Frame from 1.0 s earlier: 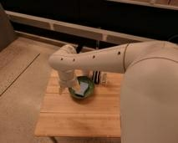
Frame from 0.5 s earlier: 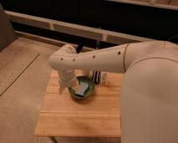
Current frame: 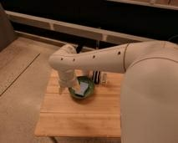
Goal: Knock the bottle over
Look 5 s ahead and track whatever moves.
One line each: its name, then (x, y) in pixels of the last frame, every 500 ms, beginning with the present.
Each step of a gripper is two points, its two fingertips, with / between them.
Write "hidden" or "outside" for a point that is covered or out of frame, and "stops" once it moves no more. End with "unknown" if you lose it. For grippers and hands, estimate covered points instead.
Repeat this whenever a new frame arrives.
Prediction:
robot's right gripper: (62, 94)/(79, 92) (62, 94)/(79, 92) (62, 94)/(79, 92) (72, 84)/(89, 81) (80, 80)/(96, 78) (84, 81)/(100, 80) (93, 82)/(107, 84) (97, 81)/(110, 82) (102, 79)/(114, 78) (109, 75)/(122, 72) (110, 72)/(123, 70)

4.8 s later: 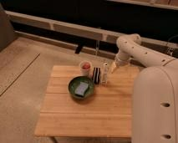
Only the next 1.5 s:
robot's right gripper: (111, 73)/(124, 70) (110, 72)/(122, 69) (105, 70)/(117, 65) (104, 70)/(116, 65)

